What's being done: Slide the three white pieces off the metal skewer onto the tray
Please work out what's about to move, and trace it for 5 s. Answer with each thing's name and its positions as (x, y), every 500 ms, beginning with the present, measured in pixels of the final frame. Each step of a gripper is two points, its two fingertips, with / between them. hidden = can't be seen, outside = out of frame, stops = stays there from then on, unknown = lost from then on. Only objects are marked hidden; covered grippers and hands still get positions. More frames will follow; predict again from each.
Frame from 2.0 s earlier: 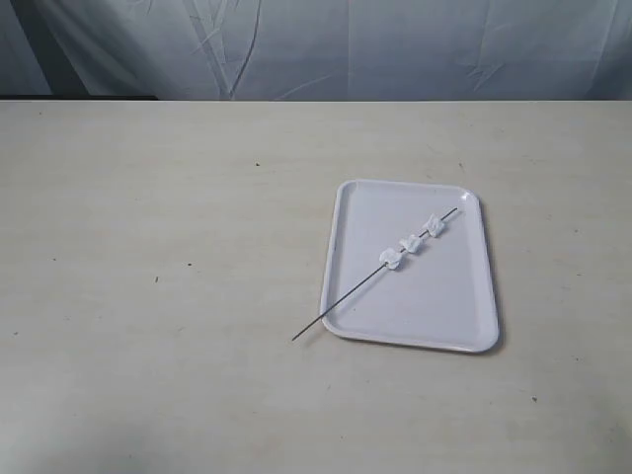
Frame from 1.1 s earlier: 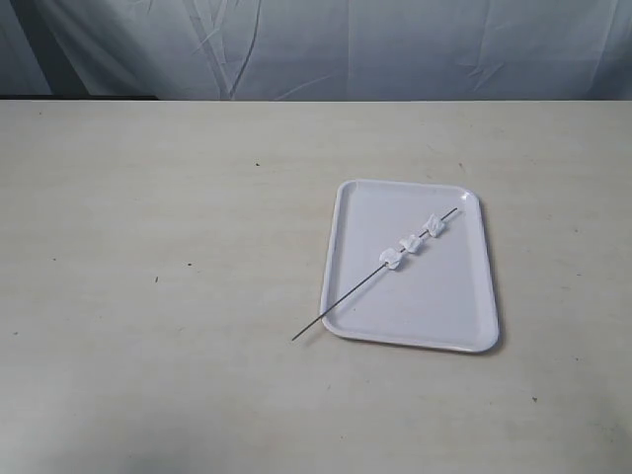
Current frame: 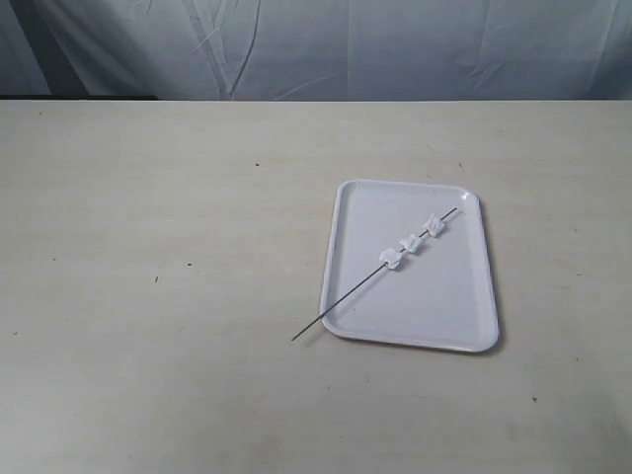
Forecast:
robot's left gripper: outside outside outside outside outside outside outside (64, 139)/(81, 143) (235, 186)/(262, 196) (296, 245)/(318, 266) (343, 274)/(371, 299)
robot's right gripper: outside outside outside outside outside outside outside (619, 149)/(619, 149) (589, 117)/(589, 118) (575, 146)/(576, 146) (569, 154)/(569, 154)

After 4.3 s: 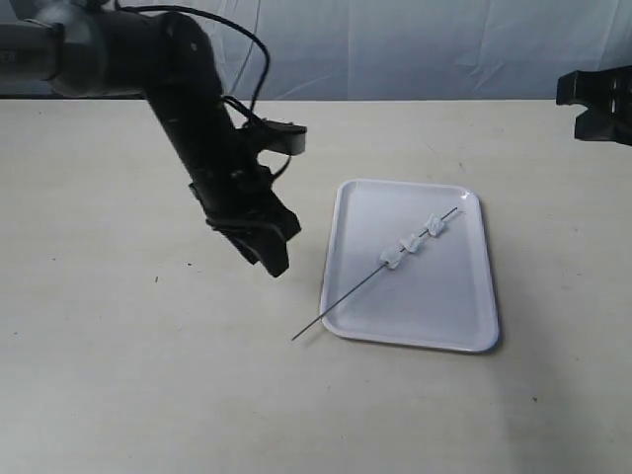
thin metal skewer: (374, 275) (374, 275) (374, 275) (374, 275) (376, 274) (380, 266) (376, 238) (372, 211) (386, 232) (403, 243) (425, 244)
white piece 1: (434, 226) (434, 226) (434, 226) (434, 226) (437, 227) (449, 224) (448, 188) (447, 151) (460, 158) (467, 150) (484, 138)
white piece 2: (412, 244) (412, 244) (412, 244) (412, 244) (414, 245) (422, 240) (419, 207) (416, 174) (429, 187) (439, 188) (458, 183)
white piece 3: (391, 259) hidden hidden hidden hidden hidden hidden (393, 186) (404, 211) (416, 220) (436, 220)
robot's left gripper: (260, 261)/(283, 274) (331, 262)/(359, 287) (347, 280)/(375, 304) (352, 282)/(373, 299) (355, 290)/(368, 304) (373, 295)/(374, 296) (375, 286)/(376, 287) (372, 226)/(374, 227) (376, 244)/(377, 245) (396, 272)/(398, 273) (420, 277)/(421, 277)
robot's right gripper: (583, 131)/(583, 131) (570, 154)/(570, 154) (567, 153)/(567, 153) (566, 153)/(566, 153) (565, 155)/(565, 155) (565, 155)/(565, 155) (568, 153)/(568, 153) (555, 160)/(555, 160) (537, 209)/(545, 213) (521, 177)/(547, 195) (487, 142)/(511, 161)

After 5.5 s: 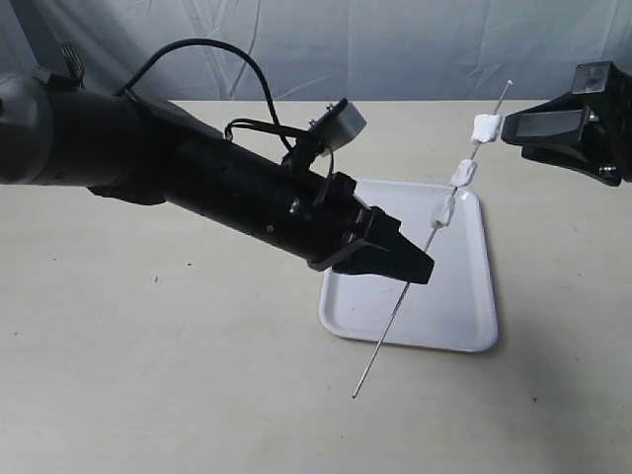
thin metal skewer: (431, 240) (437, 242) (440, 247) (437, 244) (437, 244) (432, 258) (418, 293) (408, 284) (414, 288) (405, 283) (401, 273)
white piece 1: (486, 128) (493, 128) (491, 135) (487, 133) (487, 132) (488, 133) (491, 146) (483, 142) (491, 151) (482, 149) (479, 137)
white piece 2: (463, 173) (471, 174) (470, 180) (467, 178) (467, 178) (462, 190) (451, 225) (441, 220) (448, 228) (438, 225) (435, 214)
white piece 3: (443, 211) (450, 213) (450, 219) (448, 217) (448, 216) (443, 228) (430, 263) (420, 257) (425, 263) (416, 259) (412, 248)
robot's left gripper: (432, 271)/(433, 271) (439, 274)/(441, 274) (441, 279)/(442, 279) (437, 275)/(439, 275) (439, 277)/(441, 277) (439, 278)/(441, 278) (419, 322)/(420, 323) (407, 317)/(409, 318) (417, 325)/(419, 326) (406, 322)/(408, 323) (394, 313)/(396, 314)
robot's right gripper: (493, 127)/(516, 146) (486, 116)/(506, 136) (473, 124)/(494, 141) (474, 123)/(495, 141) (485, 129)/(490, 134) (489, 127)/(493, 131) (501, 108)/(505, 112) (506, 110)/(523, 123) (464, 122)/(489, 143) (464, 127)/(492, 148) (470, 126)/(499, 148)

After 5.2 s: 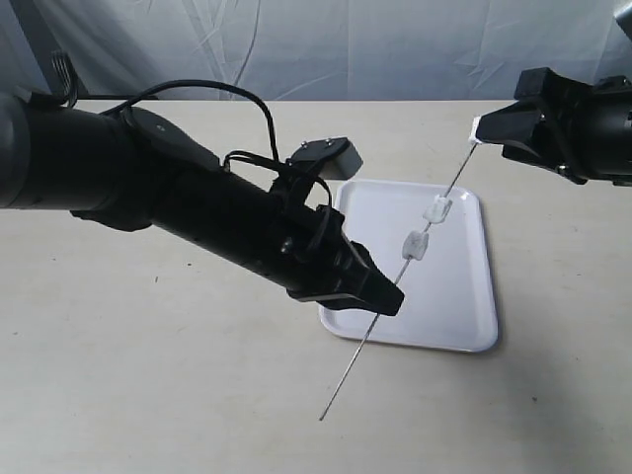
thin metal skewer: (403, 269) (405, 271) (406, 274) (411, 280) (406, 284) (405, 285) (406, 284) (402, 321) (386, 287) (391, 274) (396, 266)
white piece 1: (482, 130) (481, 131) (481, 132) (480, 133) (475, 136) (473, 135) (474, 132) (490, 176) (461, 148) (466, 132) (469, 123)
white piece 2: (437, 209) (438, 211) (439, 213) (441, 216) (436, 220) (434, 221) (436, 219) (438, 259) (417, 228) (423, 215) (427, 207)
white piece 3: (415, 245) (416, 247) (417, 249) (422, 255) (417, 259) (415, 260) (417, 258) (415, 296) (396, 265) (401, 251) (405, 244)
robot's left gripper: (400, 304)/(401, 304) (403, 306)/(404, 307) (400, 310)/(402, 311) (409, 322)/(410, 323) (403, 329)/(405, 330) (396, 341)/(398, 342) (399, 340)/(400, 341) (391, 370)/(392, 371) (376, 336)/(377, 336) (382, 322)/(383, 323) (386, 316)/(387, 316)
robot's right gripper: (473, 129)/(502, 149) (479, 134)/(489, 142) (480, 130)/(484, 133) (479, 131)/(483, 134) (477, 131)/(480, 134) (475, 131)/(479, 133) (474, 127)/(479, 131) (485, 108)/(493, 115) (469, 110)/(492, 128) (469, 115)/(484, 127) (463, 125)/(478, 137)

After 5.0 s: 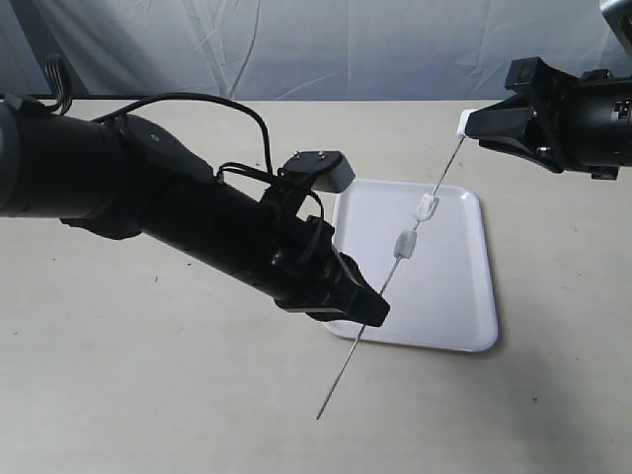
thin metal skewer: (396, 266) (396, 267) (394, 292) (381, 293) (354, 285) (323, 283) (309, 288) (341, 272) (374, 232) (390, 243) (395, 240)
white piece 1: (469, 123) (472, 126) (477, 122) (484, 122) (464, 171) (427, 253) (417, 283) stops
white piece 2: (427, 207) (428, 208) (428, 228) (413, 229) (386, 224) (357, 223) (343, 229) (365, 211) (393, 171) (410, 180) (416, 178)
white piece 3: (405, 244) (406, 245) (406, 265) (392, 265) (366, 258) (337, 256) (323, 261) (350, 245) (380, 207) (396, 216) (402, 213)
robot's left gripper: (386, 316)/(387, 316) (386, 316)/(387, 317) (385, 332)/(387, 333) (384, 355)/(386, 356) (336, 300)/(337, 300) (315, 322)/(317, 323) (299, 325)/(301, 326) (334, 311)/(335, 311) (377, 274)/(379, 274) (387, 286)/(388, 287) (394, 283)/(396, 283)
robot's right gripper: (463, 125)/(478, 137) (470, 131)/(472, 133) (470, 129)/(472, 131) (488, 120)/(490, 121) (473, 194)/(475, 195) (429, 257)/(431, 258) (425, 257)/(445, 265) (405, 174)/(425, 183) (395, 166)/(424, 180) (404, 168)/(419, 175) (407, 163)/(432, 175)

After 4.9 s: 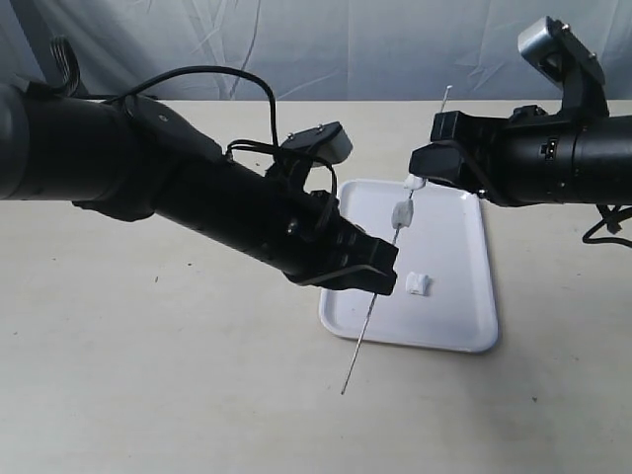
thin metal skewer: (395, 240) (396, 239) (396, 238) (394, 237) (395, 242) (399, 254) (403, 280) (396, 314) (317, 249) (318, 257) (323, 269)
white piece 2: (416, 178) (418, 177) (417, 177) (416, 177) (415, 166) (416, 139) (421, 118) (433, 107) (434, 151) (424, 228) (383, 247)
white piece 3: (402, 213) (404, 213) (403, 213) (401, 214) (399, 218) (401, 229) (405, 255) (399, 294) (320, 231) (321, 238) (328, 248)
robot's left gripper: (392, 284)/(394, 284) (394, 283)/(395, 283) (392, 282)/(393, 282) (389, 287)/(390, 287) (389, 288)/(391, 288) (403, 310)/(405, 310) (414, 341)/(416, 342) (395, 378)/(397, 379) (314, 307)/(315, 308) (312, 309)/(313, 310) (312, 333)/(313, 334)
robot's right gripper: (407, 165)/(427, 174) (408, 175)/(424, 183) (409, 173)/(422, 180) (410, 174)/(417, 178) (412, 172)/(417, 174) (415, 133)/(420, 135) (421, 113)/(426, 116) (431, 106)/(436, 109) (432, 153)/(436, 154) (431, 228)/(437, 230) (423, 241)/(438, 248)

